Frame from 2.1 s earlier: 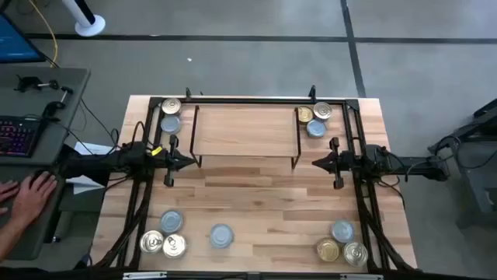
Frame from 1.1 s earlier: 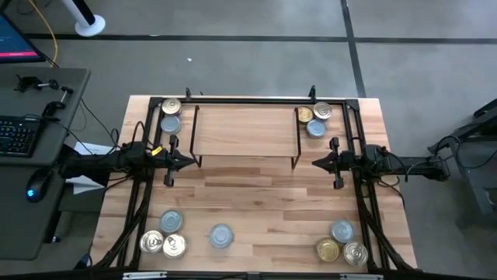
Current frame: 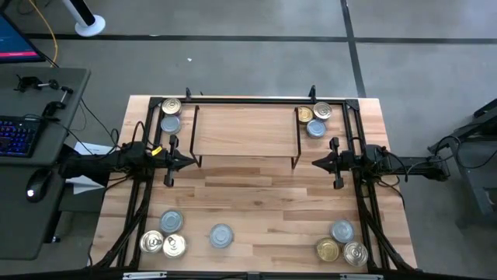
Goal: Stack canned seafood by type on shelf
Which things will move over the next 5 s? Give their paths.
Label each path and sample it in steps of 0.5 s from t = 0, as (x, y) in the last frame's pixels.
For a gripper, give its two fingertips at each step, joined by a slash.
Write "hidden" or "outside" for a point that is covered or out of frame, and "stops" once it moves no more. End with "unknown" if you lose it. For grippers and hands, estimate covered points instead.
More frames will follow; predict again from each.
blue-lidded can: (221, 236) (221, 236) (221, 236) (221, 236) (221, 236) (221, 236) (221, 236) (223, 236) (237, 231) (255, 218) (258, 215)
robot's left gripper: (196, 162)/(196, 162) (196, 162)/(196, 162) (135, 112)/(135, 112) (211, 156)/(211, 156) (235, 169)/(235, 169) (209, 214)/(209, 214) (205, 236)/(205, 236) (214, 240)/(214, 240) (239, 234)/(239, 234) (253, 219)/(253, 219) (249, 216)/(249, 216)
robot's right gripper: (311, 163)/(311, 163) (311, 163)/(311, 163) (311, 163)/(311, 163) (311, 163)/(311, 163) (344, 126)/(344, 126) (280, 181)/(280, 181) (274, 221)/(274, 221) (268, 232)/(268, 232) (267, 230)/(267, 230) (282, 219)/(282, 219) (274, 213)/(274, 213)

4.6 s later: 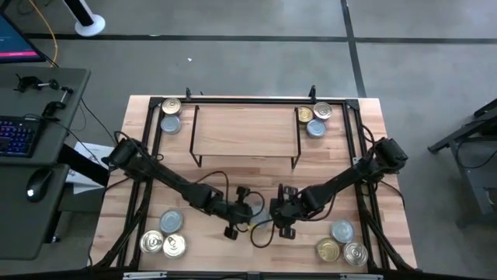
robot's left gripper: (252, 215)/(252, 215) (251, 217)/(251, 217) (249, 218)/(249, 218) (247, 218)/(247, 218) (248, 218)/(248, 218) (241, 224)/(241, 224) (251, 222)/(251, 222) (260, 222)/(260, 222) (228, 195)/(228, 195) (216, 193)/(216, 193) (217, 191)/(217, 191)
robot's right gripper: (279, 215)/(279, 215) (274, 214)/(274, 214) (270, 217)/(270, 217) (260, 220)/(260, 220) (255, 217)/(255, 217) (264, 214)/(264, 214) (260, 204)/(260, 204) (255, 204)/(255, 204) (246, 214)/(246, 212) (253, 225)/(252, 211) (252, 218)/(254, 204)

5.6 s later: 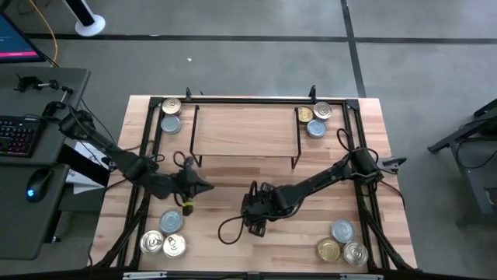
blue-lidded can: hidden hidden (285, 165) (282, 130) stops
blue-lidded can: (342, 231) (342, 231) (342, 231) (342, 231) (342, 231) (342, 231) (342, 231) (342, 231) hidden hidden (291, 205)
robot's left gripper: (214, 187)/(214, 187) (198, 156)/(198, 156) (208, 161)/(208, 161) (217, 167)/(217, 167) (217, 167)/(217, 167) (217, 167)/(217, 167) (212, 165)/(212, 165) (210, 173)/(210, 173) (214, 172)/(214, 172) (233, 196)/(233, 196) (242, 203)/(242, 203)
robot's right gripper: (253, 217)/(256, 204) (257, 215)/(258, 208) (287, 167)/(289, 161) (283, 126)/(287, 126) (282, 127)/(288, 128) (286, 128)/(293, 128) (294, 118)/(301, 115) (308, 206)/(308, 205) (342, 235)/(342, 235) (335, 234)/(335, 234) (283, 216)/(283, 216)

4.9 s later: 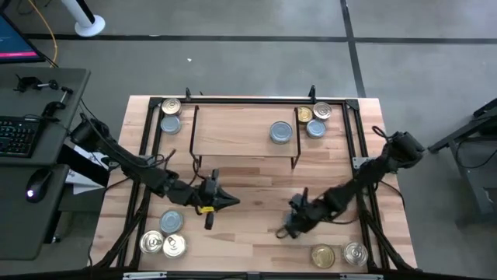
blue-lidded can: (299, 205) (274, 206) (275, 206) (273, 208) (272, 208) (271, 210) (269, 212) (270, 214) hidden (277, 222) hidden
robot's left gripper: (240, 203)/(240, 203) (253, 200)/(253, 200) (270, 201)/(270, 201) (265, 204)/(265, 204) (267, 209)/(267, 209) (263, 211)/(263, 211) (263, 216)/(263, 216) (264, 219)/(264, 219) (246, 191)/(246, 191) (227, 187)/(227, 187) (230, 188)/(230, 188)
robot's right gripper: (291, 222)/(291, 222) (280, 211)/(280, 211) (292, 208)/(292, 208) (288, 202)/(288, 202) (286, 205)/(286, 205) (279, 207)/(279, 207) (269, 208)/(269, 208) (269, 211)/(269, 211) (255, 222)/(256, 221) (280, 237)/(283, 229) (273, 229)/(278, 222)

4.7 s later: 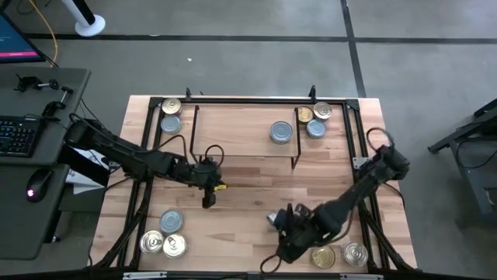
blue-lidded can: (277, 222) hidden hidden (301, 241) (307, 245) hidden hidden hidden hidden (283, 190) (306, 142)
robot's right gripper: (279, 238)/(283, 229) (273, 223)/(279, 216) (274, 225)/(280, 219) (274, 221)/(280, 215) (289, 232)/(294, 225) (303, 242)/(313, 232) (305, 246)/(315, 237) (304, 246)/(314, 237) (305, 244)/(312, 237) (286, 213)/(290, 208) (310, 142)/(314, 141)

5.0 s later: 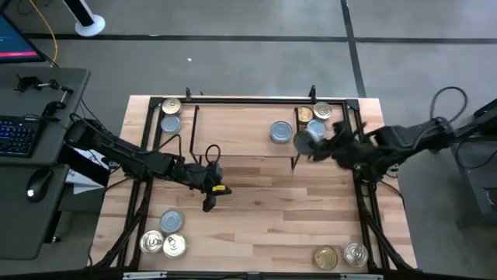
blue-lidded can: (306, 142) (287, 124) (280, 124) (283, 126) (283, 127) (276, 128) stops
robot's left gripper: (231, 193)/(231, 193) (231, 193)/(231, 193) (231, 193)/(231, 193) (231, 193)/(231, 193) (231, 193)/(231, 193) (231, 193)/(231, 193) (231, 193)/(231, 193) (230, 193)/(230, 193) (239, 195)/(239, 195) (244, 187)/(244, 187) (245, 170)/(245, 170)
robot's right gripper: (310, 142)/(314, 141) (290, 126)/(292, 128) (284, 124)/(287, 127) (286, 126)/(289, 129) (285, 126)/(290, 130) (275, 130)/(282, 134) (280, 128)/(286, 131) (287, 129)/(293, 131) (298, 167)/(305, 164) (329, 155)/(341, 157) (327, 131)/(340, 132)

